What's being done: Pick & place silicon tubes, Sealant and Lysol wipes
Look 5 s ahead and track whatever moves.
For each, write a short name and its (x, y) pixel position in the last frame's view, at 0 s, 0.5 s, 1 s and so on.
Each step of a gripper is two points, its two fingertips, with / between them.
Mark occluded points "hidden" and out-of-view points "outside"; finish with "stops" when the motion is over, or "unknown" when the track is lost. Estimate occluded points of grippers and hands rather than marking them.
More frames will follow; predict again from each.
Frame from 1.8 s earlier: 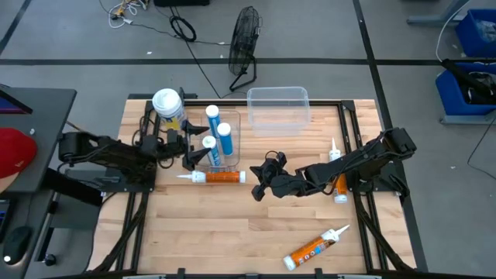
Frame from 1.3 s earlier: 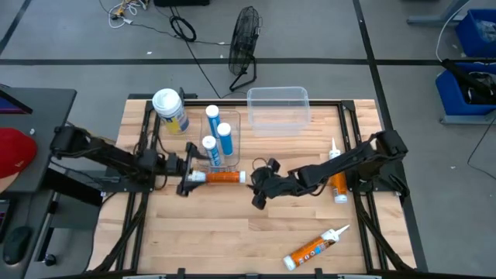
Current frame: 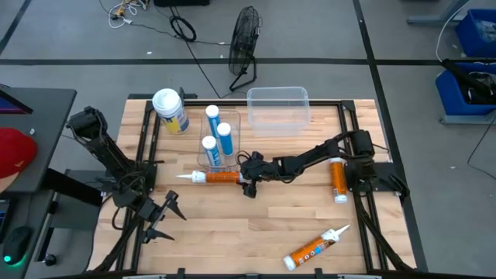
orange sealant tube with white nozzle: (216, 177) (216, 177) (216, 179) (216, 188) (217, 199) (218, 201) (220, 203) (225, 206) (228, 207) stops
robot's left gripper: (186, 221)/(174, 240) (186, 221)/(174, 240) (190, 216)/(180, 235) (190, 217)/(181, 235) (191, 215)/(183, 233) (191, 215)/(184, 232) (192, 213)/(185, 230) stops
robot's right gripper: (237, 184)/(241, 168) (238, 184)/(240, 174) (239, 188)/(240, 179) (242, 199)/(243, 191) (244, 208)/(245, 199) (243, 208)/(244, 197) (244, 209)/(244, 201) (251, 211)/(252, 202) (255, 215)/(256, 202) (235, 210)/(236, 195) (220, 212)/(221, 197)

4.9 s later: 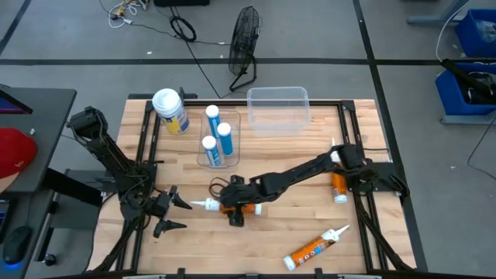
orange sealant tube with white nozzle: (231, 208) (231, 208) (237, 208) (237, 203) (233, 196) (208, 191) (202, 191) (200, 191) (199, 191) (204, 190) (207, 189)
robot's left gripper: (192, 209)/(187, 226) (192, 209)/(187, 226) (192, 209)/(187, 226) (193, 206)/(187, 224) (193, 191)/(189, 211) (195, 185)/(191, 210) (193, 178)/(186, 205) (203, 180)/(196, 207) (201, 184)/(197, 201) (205, 184)/(202, 199) (210, 182)/(208, 196)
robot's right gripper: (223, 212)/(224, 197) (221, 213)/(222, 198) (228, 211)/(228, 202) (241, 207)/(242, 196) (227, 200)/(230, 187) (202, 197)/(205, 183) (196, 199)/(198, 185) (191, 196)/(193, 183) (191, 198)/(193, 184) (200, 199)/(201, 183) (206, 196)/(205, 180)

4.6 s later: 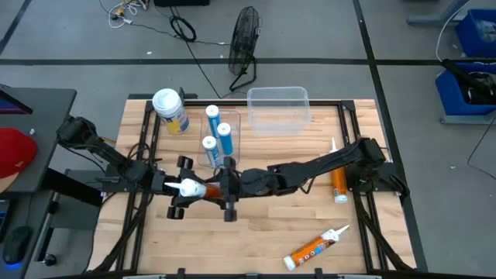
orange sealant tube with white nozzle: (205, 190) (208, 188) (208, 189) (209, 187) (212, 184) (220, 183) (244, 154) (267, 114) (270, 91) (265, 89) (263, 94)
robot's left gripper: (205, 184)/(203, 198) (209, 181)/(207, 195) (210, 181)/(208, 196) (211, 177)/(209, 191) (213, 172)/(212, 186) (212, 171)/(212, 193) (207, 175)/(208, 198) (207, 176)/(208, 198) stops
robot's right gripper: (203, 199)/(203, 183) (206, 195)/(205, 178) (202, 200)/(199, 182) (202, 200)/(200, 185) (201, 195)/(200, 184) (207, 194)/(206, 183) (236, 160)/(238, 148) (258, 115)/(265, 106) (256, 87)/(264, 81) (256, 83)/(264, 79) (255, 87)/(263, 84)

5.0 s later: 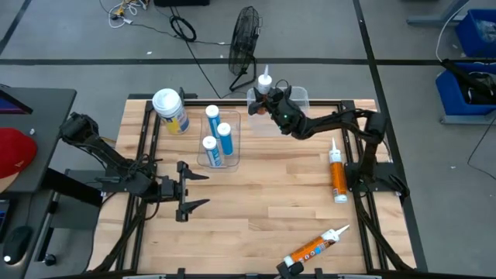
orange sealant tube with white nozzle: (263, 94) (263, 96) (261, 97) (260, 97) (261, 124) (240, 155) (225, 168) stops
robot's left gripper: (210, 179)/(210, 200) (210, 180)/(211, 201) (210, 180)/(211, 201) (211, 180)/(212, 201) (213, 168)/(215, 188) (229, 167)/(230, 191) (230, 169)/(231, 193) (231, 176)/(231, 190) stops
robot's right gripper: (255, 87)/(263, 84) (254, 91)/(262, 88) (253, 91)/(261, 87) (249, 92)/(256, 86) (253, 127)/(253, 116) (229, 165)/(227, 153) (212, 179)/(208, 167) (213, 181)/(208, 169) (213, 183)/(208, 167) (218, 178)/(212, 157) (216, 175)/(211, 160)

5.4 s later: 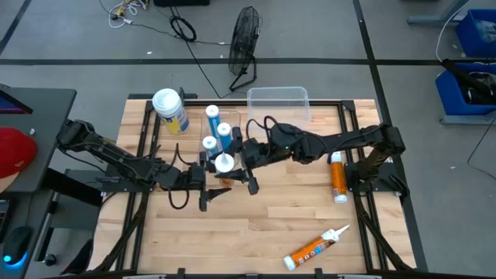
orange sealant tube with white nozzle: (225, 169) (230, 160) (249, 128) (257, 98) (267, 90) (266, 96) (266, 98) (265, 101) stops
robot's right gripper: (215, 175)/(211, 160) (220, 161)/(219, 146) (236, 128)/(240, 114) (245, 90)/(252, 80) (259, 81)/(267, 75) (259, 86)/(266, 81) (258, 89)/(265, 84) (256, 92)/(265, 86) (253, 95)/(264, 87) (253, 94)/(265, 84) (258, 89)/(270, 78)

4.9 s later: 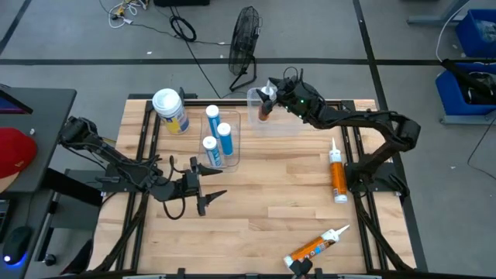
robot's left gripper: (223, 172)/(227, 191) (222, 172)/(226, 191) (222, 173)/(226, 191) (222, 173)/(226, 191) (221, 173)/(225, 191) (221, 173)/(225, 191) (221, 173)/(225, 191) (221, 173)/(225, 191) (221, 173)/(225, 191) (222, 182)/(223, 200) (221, 191)/(220, 210)
robot's right gripper: (256, 90)/(268, 79) (274, 106)/(284, 93) (306, 157)/(316, 148) (322, 157)/(337, 153) (320, 165)/(334, 163) (322, 157)/(336, 157) (329, 157)/(343, 154) (329, 154)/(343, 150) (318, 176)/(330, 169) (320, 225)/(323, 210) (314, 241)/(314, 229)

